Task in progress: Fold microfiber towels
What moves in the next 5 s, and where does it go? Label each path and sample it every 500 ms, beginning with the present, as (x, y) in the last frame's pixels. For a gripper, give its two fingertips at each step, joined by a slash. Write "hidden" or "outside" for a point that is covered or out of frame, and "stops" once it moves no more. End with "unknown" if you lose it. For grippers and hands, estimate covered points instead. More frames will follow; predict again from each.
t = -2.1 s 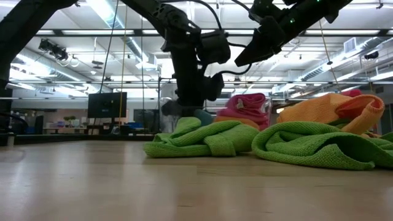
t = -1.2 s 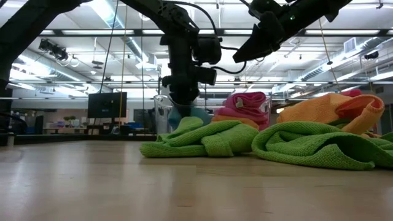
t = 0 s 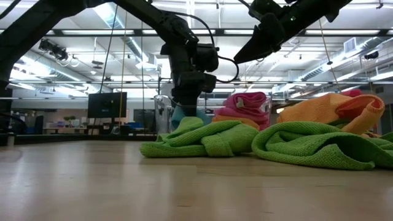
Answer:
blue folded towel: (189, 124) (187, 128) (185, 130) (184, 131) (176, 136) stops
clear plastic bin of folded towels: (212, 121) (212, 121) (212, 121) (212, 121) (203, 122) stops
robot's left gripper: (188, 126)/(192, 122) (182, 123)/(184, 121) (190, 108)/(188, 107) (184, 127)/(183, 127) (188, 125)/(186, 126) (191, 111)/(190, 112) (195, 85)/(194, 85) (188, 78)/(187, 77) (170, 89)/(169, 89) (155, 113)/(154, 113) (158, 121)/(158, 121)
robot's right gripper: (234, 61)/(235, 63) (234, 61)/(235, 63) (233, 60)/(235, 63) (233, 60)/(235, 63) (233, 60)/(234, 63) (241, 66)/(241, 68) (247, 60)/(245, 66) (246, 46)/(242, 57) (233, 35)/(233, 48) (218, 44)/(220, 59) (216, 58)/(218, 75)

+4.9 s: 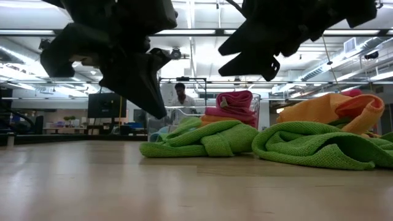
robot's left gripper: (161, 117)/(161, 118) (153, 121)/(152, 121) (137, 107)/(136, 107) (150, 93)/(147, 93) (114, 78)/(112, 77) (103, 50)/(103, 50) (97, 13)/(97, 12) (92, 20)/(92, 20) (90, 16)/(90, 15) (102, 24)/(101, 23) (115, 34)/(114, 32)
robot's right gripper: (219, 54)/(220, 74) (215, 54)/(220, 67) (204, 46)/(211, 58) (202, 22)/(212, 41) (197, 27)/(206, 38) (179, 11)/(188, 24) (180, 0)/(189, 19) (175, 17)/(185, 39) (156, 59)/(170, 68) (168, 88)/(178, 90) (200, 115)/(196, 107)

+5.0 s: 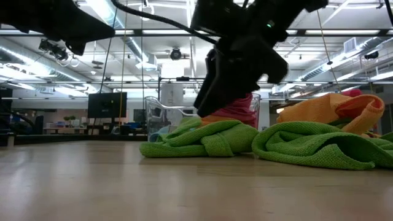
green microfiber towel: (201, 139) (203, 140) (205, 137) (196, 89) (203, 63) (175, 69) (179, 64) (218, 129) (226, 142) stops
robot's left gripper: (115, 34)/(114, 32) (116, 35)/(115, 34) (114, 34)/(114, 33) (112, 32)/(111, 30) (112, 30)/(110, 27) (119, 31)/(116, 25) (122, 37)/(119, 31) (119, 32)/(114, 24) (119, 33)/(115, 26) stops
robot's right gripper: (200, 115)/(196, 107) (225, 137)/(217, 124) (217, 123)/(217, 123) (200, 17)/(200, 18) outside outside outside (195, 64)/(193, 69) (199, 47)/(194, 58) (213, 128)/(209, 127) (202, 163)/(196, 155)

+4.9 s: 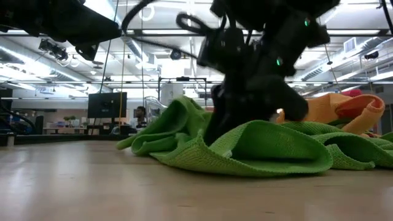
green microfiber towel: (226, 142) (216, 146) (206, 150) (206, 150) (206, 150) (203, 152) (194, 141) (188, 114) (190, 74) (176, 76) (168, 80)
robot's left gripper: (120, 34)/(117, 28) (120, 35)/(117, 30) (120, 33)/(117, 27) (120, 33)/(117, 27) (120, 33)/(117, 27) (120, 36)/(117, 30) (120, 38)/(116, 32) (120, 35)/(117, 29) (135, 45)/(131, 36) (137, 3)/outside (133, 12)/outside
robot's right gripper: (210, 156)/(204, 149) (157, 120)/(151, 118) (165, 70)/(160, 76) (189, 82)/(178, 87) (202, 69)/(170, 75) (199, 156)/(171, 137) (211, 165)/(200, 152) (189, 55)/(188, 55) outside outside outside

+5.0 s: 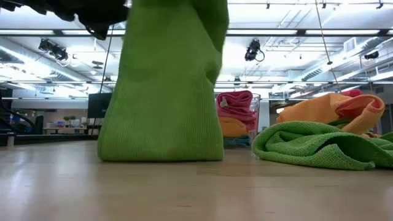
green microfiber towel: (168, 80) (195, 110) (195, 115) (195, 114) (195, 111) (197, 108) (202, 104) (203, 102) (204, 101) stops
robot's left gripper: (133, 12)/outside (137, 49)/(128, 40) (156, 61)/(155, 67) (155, 51)/(149, 69) (162, 45)/(156, 63) (178, 44)/(178, 46) (192, 36)/(192, 36) (192, 33)/(191, 33) (196, 29)/(194, 28) (198, 32)/(197, 30) (197, 34)/(195, 31)
robot's right gripper: outside (207, 51)/(207, 52) (207, 64)/(207, 64) (206, 61)/(206, 62) (203, 56)/(203, 57) (205, 49)/(205, 50) (213, 41)/(213, 42) (214, 42)/(214, 42) (215, 44)/(215, 44) (217, 38)/(217, 39) (217, 38)/(217, 39)

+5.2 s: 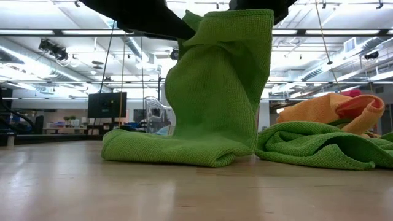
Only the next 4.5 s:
green microfiber towel: (204, 98) (204, 98) (205, 98) (205, 99) (204, 103) (200, 97) (195, 95) (193, 99) (189, 97) (170, 89)
robot's left gripper: (194, 40)/(192, 37) (193, 41)/(191, 40) (193, 36)/(192, 35) (194, 33)/(193, 32) (191, 39)/(190, 39) (179, 27)/(179, 27) (179, 22)/(179, 22) (177, 28)/(177, 27) (180, 29)/(181, 28) outside
robot's right gripper: (218, 38)/(217, 39) (218, 38)/(217, 39) (219, 40)/(218, 41) (222, 42)/(221, 43) (224, 30)/(219, 36) (271, 39)/(254, 48) (248, 67)/(239, 67) outside (260, 44)/(248, 52) outside/(232, 2)

